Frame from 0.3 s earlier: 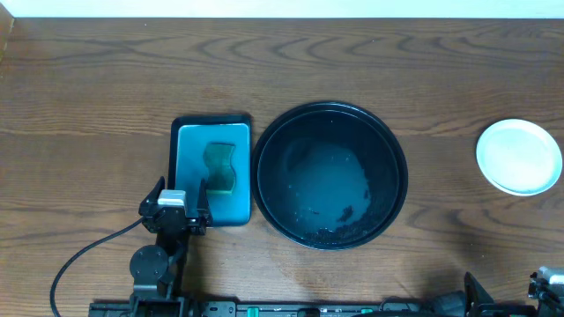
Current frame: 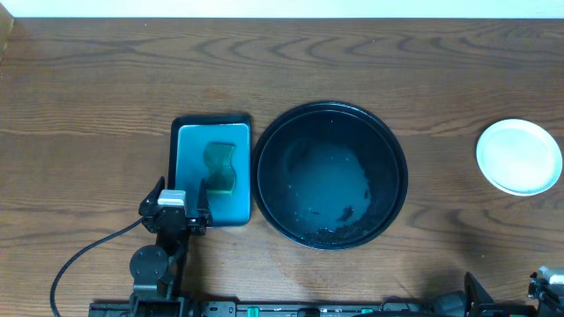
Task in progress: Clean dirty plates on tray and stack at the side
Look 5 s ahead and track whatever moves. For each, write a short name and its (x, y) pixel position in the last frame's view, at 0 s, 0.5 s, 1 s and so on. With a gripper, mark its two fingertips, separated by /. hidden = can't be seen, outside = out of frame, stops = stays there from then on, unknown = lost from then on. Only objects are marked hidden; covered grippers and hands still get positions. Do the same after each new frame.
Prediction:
robot's right gripper: (468, 274)/(530, 275) (469, 270)/(531, 271) (452, 202)/(519, 193) (414, 164)/(471, 156) (410, 175)/(463, 171) (406, 184)/(457, 177) (404, 184)/(455, 177) (423, 180)/(475, 180) stops

